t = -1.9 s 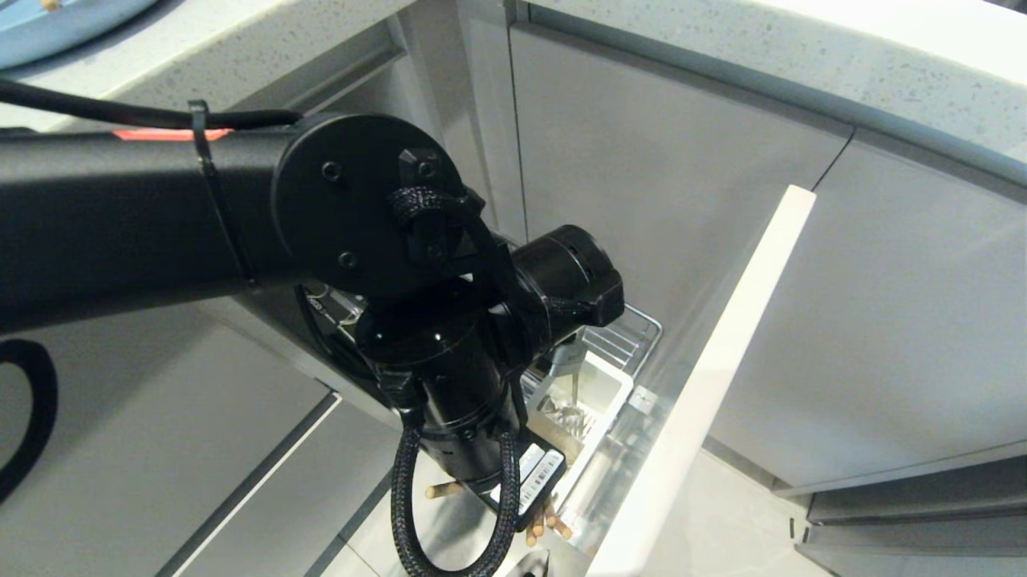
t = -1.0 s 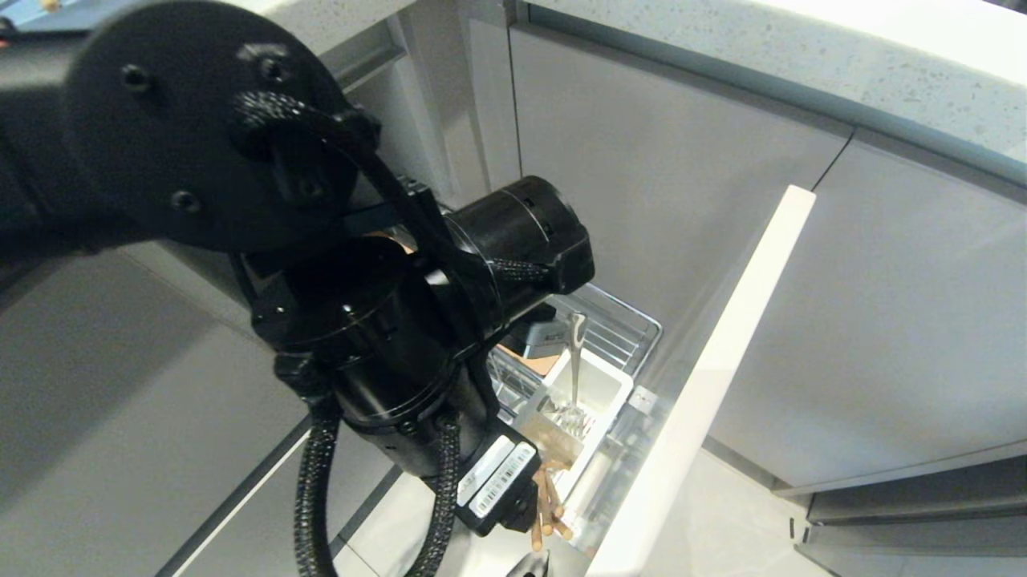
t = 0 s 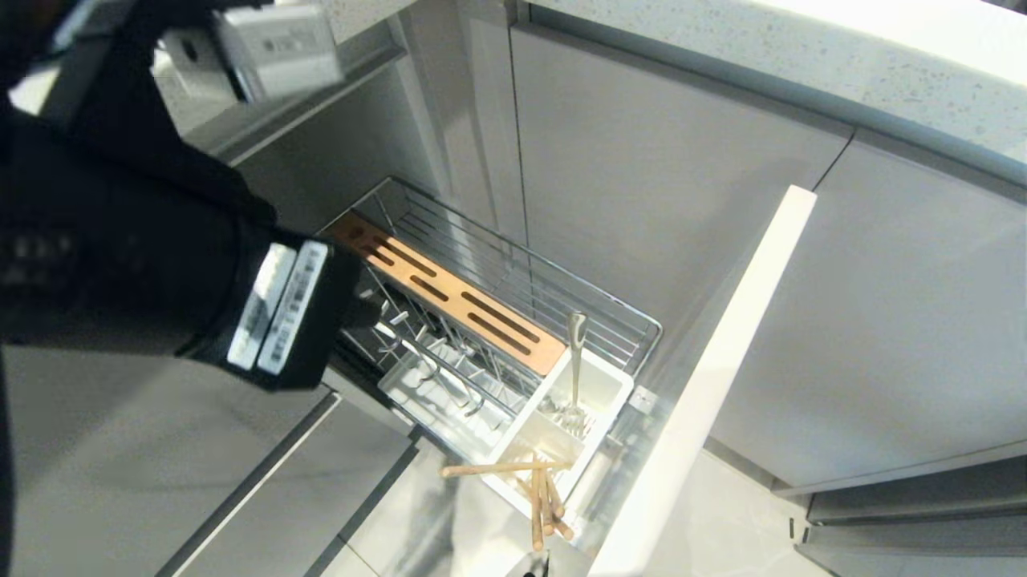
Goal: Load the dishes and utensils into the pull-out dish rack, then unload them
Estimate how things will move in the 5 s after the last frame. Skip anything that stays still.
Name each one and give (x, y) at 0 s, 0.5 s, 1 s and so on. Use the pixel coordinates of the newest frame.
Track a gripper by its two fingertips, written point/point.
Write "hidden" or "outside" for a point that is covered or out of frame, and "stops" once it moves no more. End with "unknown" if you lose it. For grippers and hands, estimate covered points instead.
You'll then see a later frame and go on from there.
robot's left gripper: (369, 320)/(371, 321) (356, 98)/(359, 98) outside outside outside outside outside outside outside outside outside

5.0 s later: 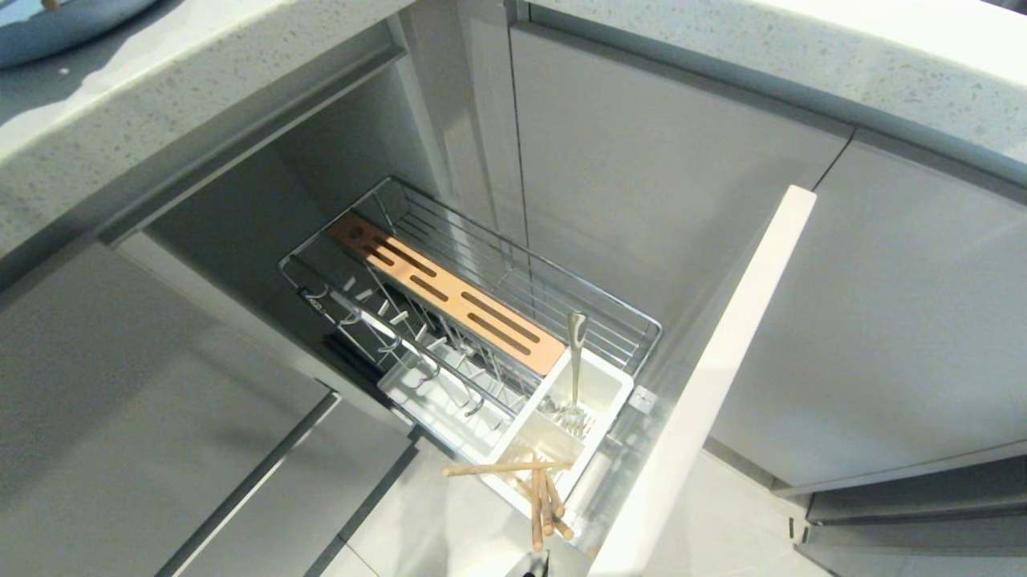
robot's left gripper: outside (5, 3)/outside (19, 13)/outside outside outside outside outside outside outside outside outside

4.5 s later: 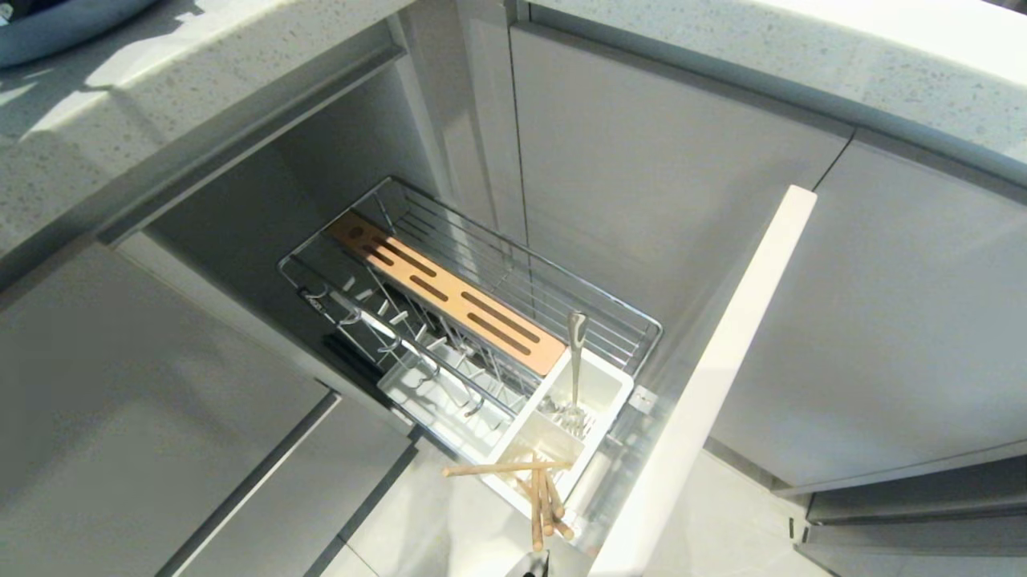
wooden chopstick: hidden hidden hidden hidden hidden (234, 229) (232, 347) (323, 432) (403, 451) (441, 454) (478, 458)
robot's left gripper: outside outside outside outside outside (253, 110)/(255, 106) (207, 358)/(209, 357) (275, 478)/(277, 480) (397, 450)/(400, 453) (456, 447)/(459, 450) (487, 463)/(490, 465)

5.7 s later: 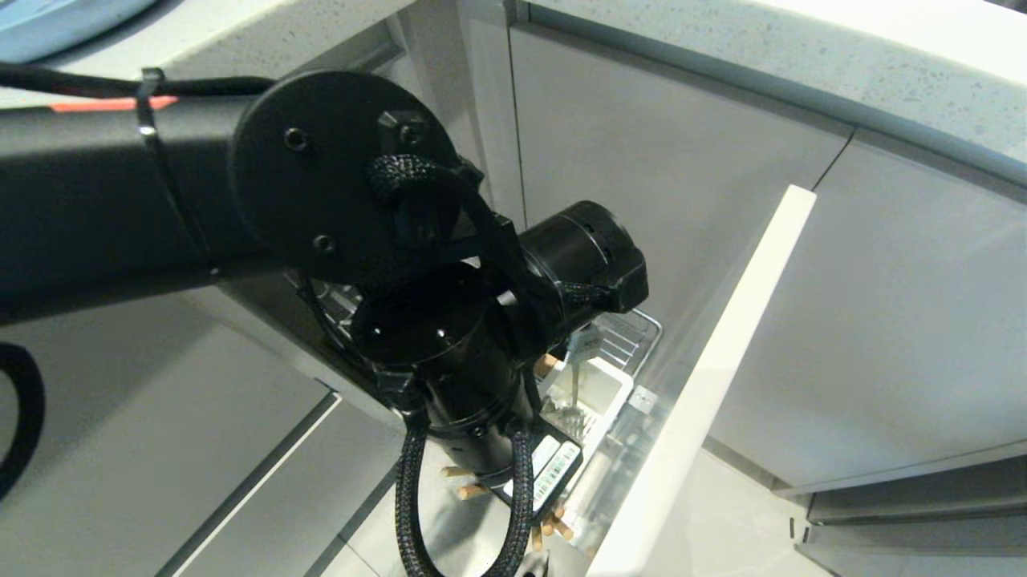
robot's left gripper: (521, 484)/(524, 486) (527, 488)/(530, 490) (525, 486)/(527, 488) (502, 461)/(556, 508) (482, 418)/(561, 482) (456, 382)/(511, 423) (443, 297)/(445, 298) (376, 17)/(378, 17) outside outside outside

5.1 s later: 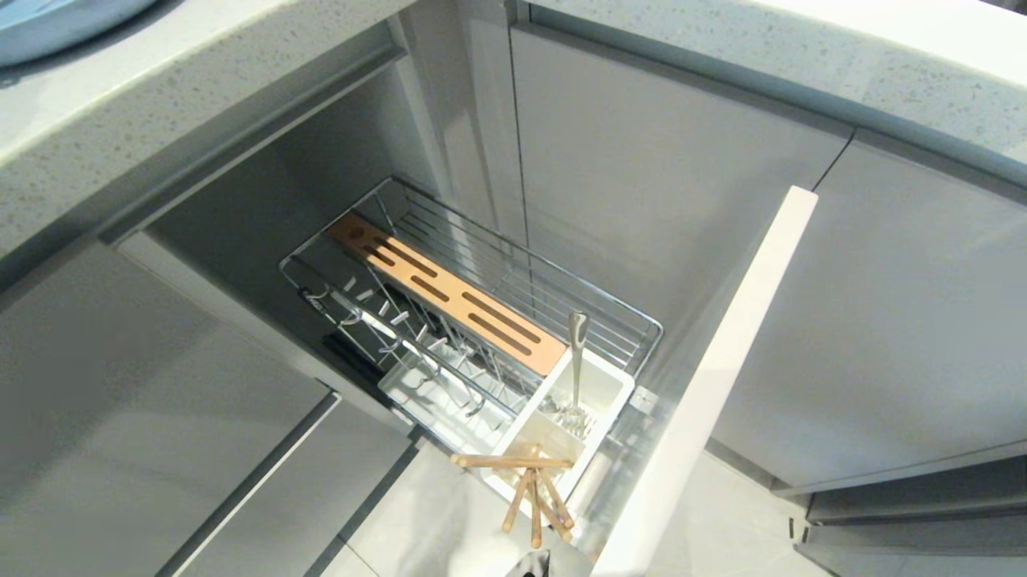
robot's left gripper: outside outside outside outside outside outside (6, 28)/outside (38, 6)/(40, 5) outside outside outside

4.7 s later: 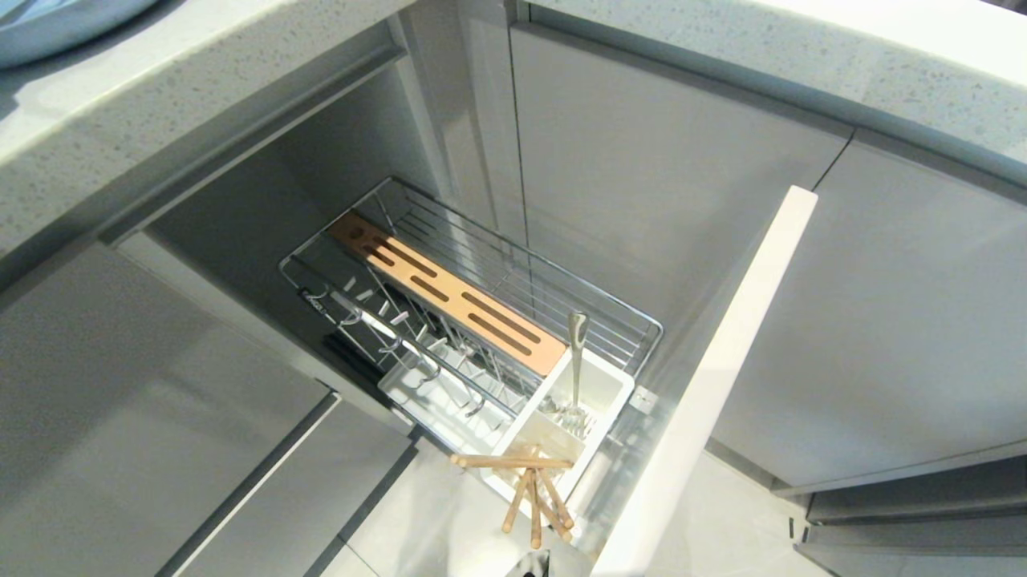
metal soup spoon: hidden hidden hidden hidden hidden hidden hidden hidden hidden (100, 27) (288, 188)
robot's left gripper: outside outside outside (36, 35)/outside (56, 36)/outside (92, 19)/(93, 18) (78, 1)/(80, 0) outside outside (108, 28)/(108, 26) (300, 212)/(301, 211)

